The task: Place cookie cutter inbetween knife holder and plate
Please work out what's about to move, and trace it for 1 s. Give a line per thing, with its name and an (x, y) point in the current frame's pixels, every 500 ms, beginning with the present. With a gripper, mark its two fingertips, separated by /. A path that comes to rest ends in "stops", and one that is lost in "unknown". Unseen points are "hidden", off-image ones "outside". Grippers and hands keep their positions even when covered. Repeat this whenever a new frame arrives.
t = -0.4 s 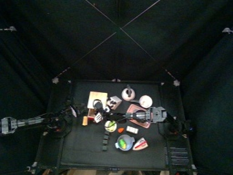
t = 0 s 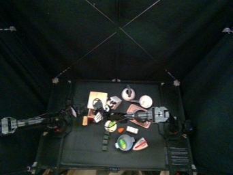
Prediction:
cookie cutter: (95, 113) (96, 113) (108, 114)
robot's right gripper: (93, 113)/(95, 111) (93, 114)/(96, 111) (107, 118)/(109, 115)

